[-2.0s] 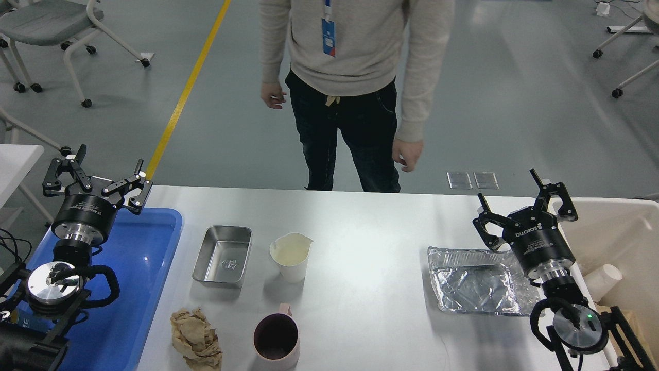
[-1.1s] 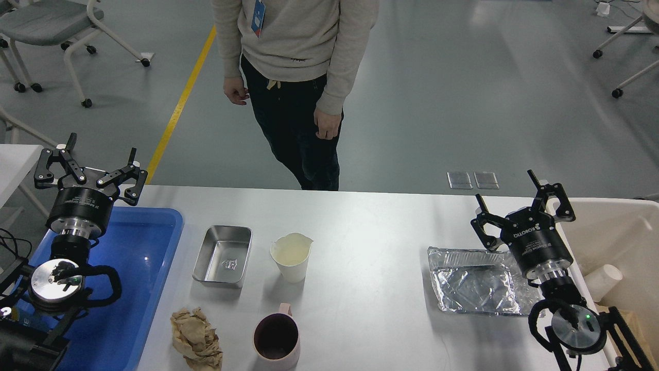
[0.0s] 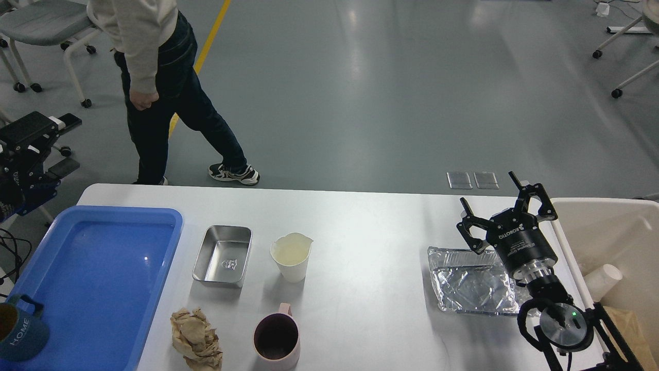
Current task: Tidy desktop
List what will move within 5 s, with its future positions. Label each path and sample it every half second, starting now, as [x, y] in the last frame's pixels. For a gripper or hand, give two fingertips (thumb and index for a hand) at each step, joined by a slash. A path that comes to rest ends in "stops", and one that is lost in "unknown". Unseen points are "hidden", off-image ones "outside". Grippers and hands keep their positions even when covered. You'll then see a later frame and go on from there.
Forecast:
pink mug: [277, 339] [277, 339] [277, 339] [277, 339] [277, 339] [277, 339] [277, 339] [280, 340] [236, 297] [162, 236] [101, 199]
hand on the right: [133, 103]/[140, 109] [3, 99]/[10, 100] [109, 83]/[117, 87] [2, 106]/[8, 110] outside outside outside outside outside outside outside
robot's left gripper: [76, 116]/[74, 157] [90, 175]/[67, 206] [204, 220]/[177, 235] [255, 275]/[223, 280] [269, 304]/[236, 295] [269, 325]/[238, 314] [267, 325]/[255, 319] [266, 328]/[266, 328] [277, 271]/[277, 271] [189, 203]/[189, 203] [45, 207]/[45, 207]
robot's right gripper: [508, 169]/[464, 192] [508, 170]/[465, 194] [505, 172]/[463, 197] [504, 173]/[463, 198] [505, 173]/[464, 198] [505, 174]/[464, 199] [507, 174]/[466, 199] [507, 174]/[466, 199] [507, 174]/[465, 199] [505, 174]/[464, 199] [489, 174]/[450, 201]

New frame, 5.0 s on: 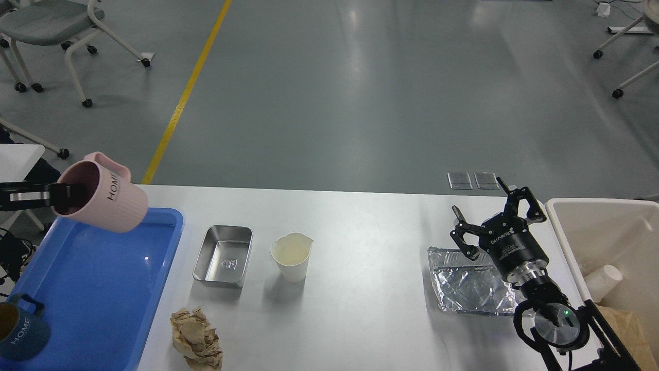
pink mug: [101, 195] [93, 277] [85, 305] [90, 319] stops
robot's left gripper: [47, 204]/[47, 204] [75, 274]/[75, 274] [65, 301]/[65, 301] [79, 313]/[56, 313] [94, 317]/[54, 318] [84, 253]/[44, 255] [12, 170]/outside [92, 186]/[58, 196] [164, 220]/[132, 226] [190, 243]/[162, 246] [205, 251]/[188, 252]
robot's right gripper: [489, 174]/[450, 201] [491, 173]/[452, 200] [493, 174]/[454, 201] [493, 174]/[454, 201] [494, 174]/[454, 201] [492, 173]/[453, 200] [498, 173]/[458, 201] [499, 174]/[460, 201] stops

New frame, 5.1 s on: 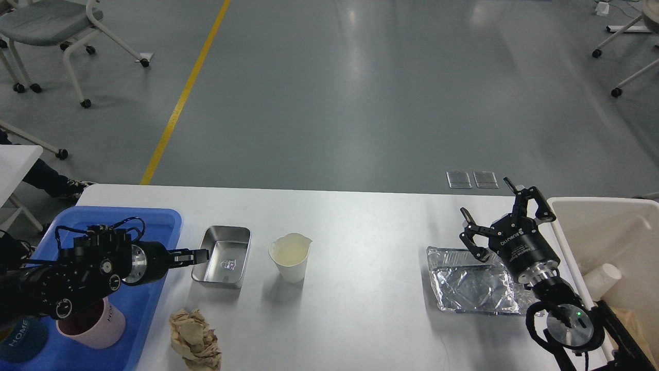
small steel tray: [222, 256] [223, 256] [231, 256] [182, 195] [66, 191] [58, 221] [96, 228] [119, 243] [129, 249] stops
robot's left gripper: [205, 252]/[189, 254] [207, 260]/[207, 260] [211, 260]/[211, 260] [165, 201]/[165, 201] [43, 198]/[43, 198] [35, 237]/[34, 237] [69, 239]/[68, 239] [107, 249]/[95, 251] [121, 228]/[84, 241] [61, 134]/[52, 169] [123, 142]/[134, 179]

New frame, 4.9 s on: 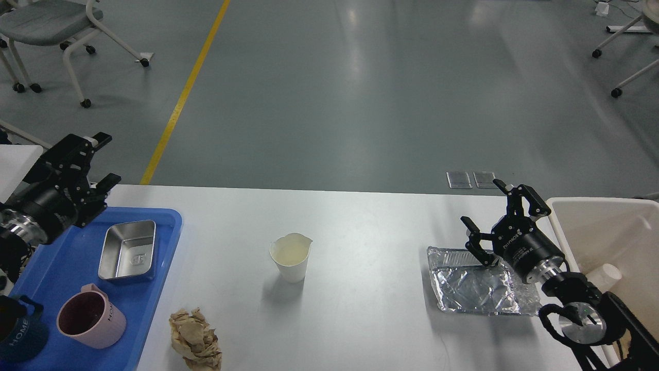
aluminium foil tray: [484, 281] [484, 281] [484, 281] [484, 281] [484, 281] [484, 281] [484, 281] [484, 281] [484, 281] [484, 272] [485, 263]
robot's left gripper: [112, 136]/[120, 173] [93, 162]/[123, 195] [96, 181]/[133, 208] [124, 194]/[159, 218] [138, 197]/[173, 220] [140, 199]/[174, 223] [142, 200]/[176, 223] stops
robot's right gripper: [493, 176]/[464, 210] [508, 199]/[527, 223] [576, 251]/[619, 254] [641, 272]/outside [568, 289]/[613, 285] [526, 280]/[566, 276] [521, 282]/[560, 282] [502, 284]/[534, 283] [511, 286]/[511, 286] [512, 290]/[512, 290] [516, 271]/[516, 271]

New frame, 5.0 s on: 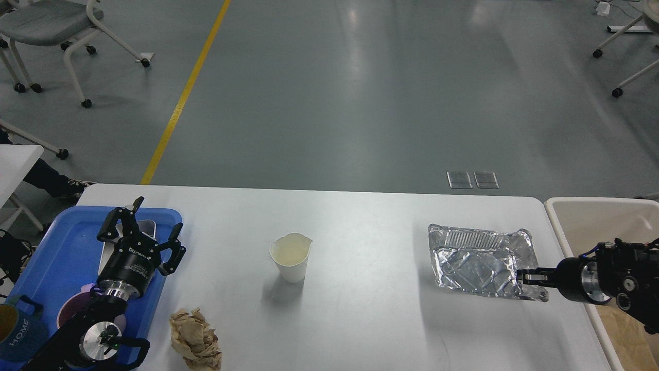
aluminium foil tray: [485, 263] [485, 238] [470, 219] [400, 221] [391, 222] [387, 226] [382, 225] [371, 222] [367, 220] stops
robot's left gripper: [145, 198]/[180, 222] [148, 194]/[183, 218] [148, 185]/[183, 211] [162, 183]/[192, 213] [86, 189]/[104, 227] [2, 161]/outside [24, 143]/outside [65, 175]/[35, 197] [182, 185]/[154, 197] [263, 233]/[234, 236] [274, 246]/[254, 249]
robot's right gripper: [516, 272]/[516, 272] [569, 258]/[569, 258] [489, 225]/[489, 225] [432, 221]/[432, 221] [423, 222]/[423, 222] [419, 226]/[419, 226] [417, 225]/[417, 225] [398, 219]/[398, 219] stops

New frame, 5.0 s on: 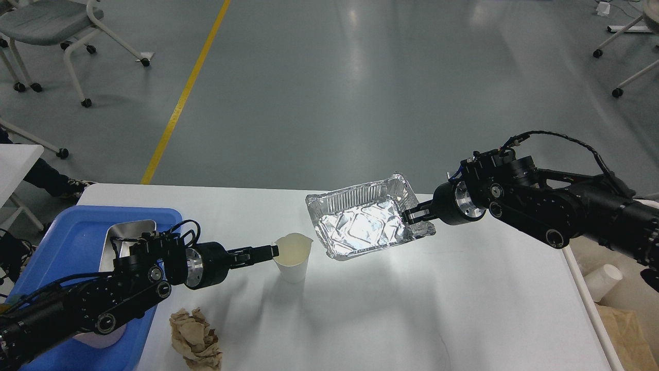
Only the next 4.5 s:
white paper cup: [291, 257] [280, 265] [251, 241] [286, 218] [322, 197] [354, 186] [350, 195] [363, 197] [377, 202] [388, 204]
robot's left gripper: [273, 247]/[258, 250] [273, 260]/[273, 260] [241, 242]/[241, 242] [200, 161]/[200, 161] [318, 159]/[318, 159] [347, 186]/[345, 185] [343, 195]/[334, 193] [368, 184]/[348, 182] [375, 167]/[351, 168] [297, 109]/[270, 120]

